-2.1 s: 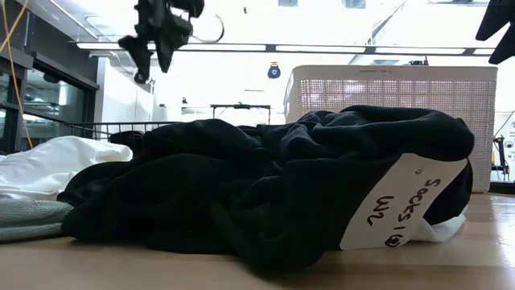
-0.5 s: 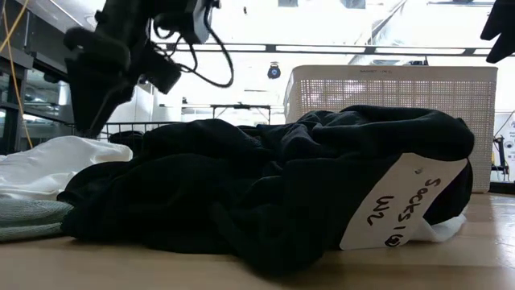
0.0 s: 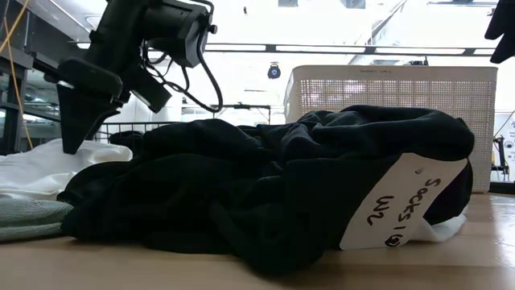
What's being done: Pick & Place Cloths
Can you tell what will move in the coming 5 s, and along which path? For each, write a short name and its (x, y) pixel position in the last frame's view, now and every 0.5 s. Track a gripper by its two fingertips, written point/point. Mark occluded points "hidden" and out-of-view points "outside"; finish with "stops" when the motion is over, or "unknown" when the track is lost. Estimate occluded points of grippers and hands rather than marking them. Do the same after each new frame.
white cloth: (61, 169) (61, 167) (77, 142) (141, 96) (206, 50) (212, 64) (199, 81) (179, 97) (151, 122) (151, 138) (150, 139)
robot's left gripper: (82, 147)/(73, 150) (75, 150)/(74, 151) (97, 107)/(97, 107) (157, 16)/(157, 16) outside (206, 17)/(206, 17) (198, 35)/(198, 35) (181, 61)/(181, 61) (158, 90)/(158, 90) (169, 113)/(169, 113) (163, 142)/(163, 142)

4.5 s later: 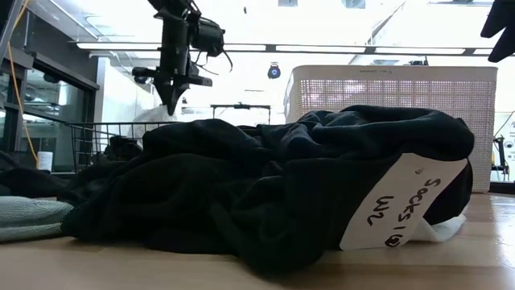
white cloth: (151, 138) (150, 139) (149, 141) (148, 143) (146, 143) (138, 146) stops
robot's left gripper: (169, 113)/(169, 113) (163, 142)/(163, 142) (161, 141)/(169, 140) (164, 103)/(181, 102) (145, 102)/(145, 103) (141, 140)/(141, 140) (140, 161)/(140, 161) (145, 136)/(153, 137) (148, 91)/(165, 89) (127, 77)/(146, 74) (89, 123)/(111, 123)

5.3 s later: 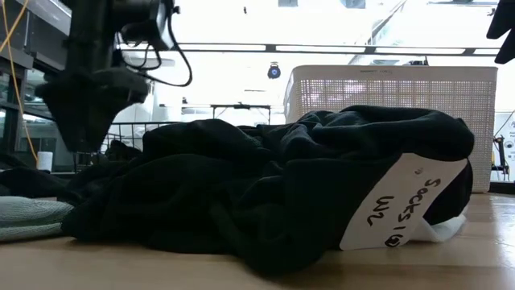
black sock: (40, 184) (40, 184) (40, 184) (40, 184) (79, 162) (135, 130) (215, 85) (275, 48) (286, 38) stops
robot's left gripper: (76, 149)/(96, 149) (44, 168)/(66, 171) (51, 173)/(64, 174) (55, 187)/(56, 188) (93, 162)/(93, 162) (146, 118)/(146, 118) (205, 54)/(205, 54) (249, 5)/(249, 5) outside outside outside
robot's right gripper: (490, 38)/(498, 60) (490, 38)/(498, 60) (487, 36)/(495, 59) (485, 35)/(493, 58) (485, 35)/(493, 58) (486, 35)/(492, 57) outside/(464, 30) outside outside outside (260, 9)/(267, 23)

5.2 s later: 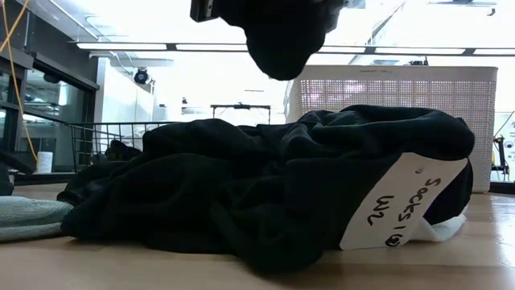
black sock: (286, 34) (297, 32) (308, 29) (391, 20) (492, 8) hidden hidden hidden hidden hidden hidden
robot's right gripper: (262, 5)/(268, 20) outside (282, 16)/(282, 16) outside outside outside outside outside outside outside outside

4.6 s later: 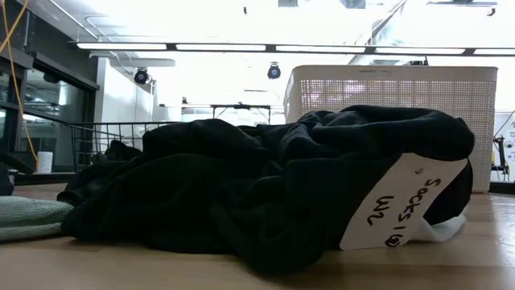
robot's left gripper: outside outside outside outside outside (227, 2)/outside (203, 52)/(220, 36) (192, 128)/(218, 120) (195, 172)/(225, 170) (193, 196)/(224, 197) (202, 200)/(214, 200)

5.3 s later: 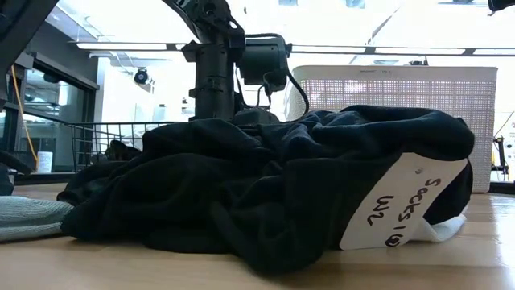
teal and gray socks: hidden hidden (319, 40) (354, 3) hidden hidden hidden hidden hidden hidden hidden
robot's left gripper: (209, 201)/(210, 201) (252, 135)/(252, 135) (305, 44)/(306, 44) outside outside outside outside outside outside outside (294, 6)/outside
robot's right gripper: outside outside (475, 2)/(467, 31) outside outside outside outside outside outside outside outside

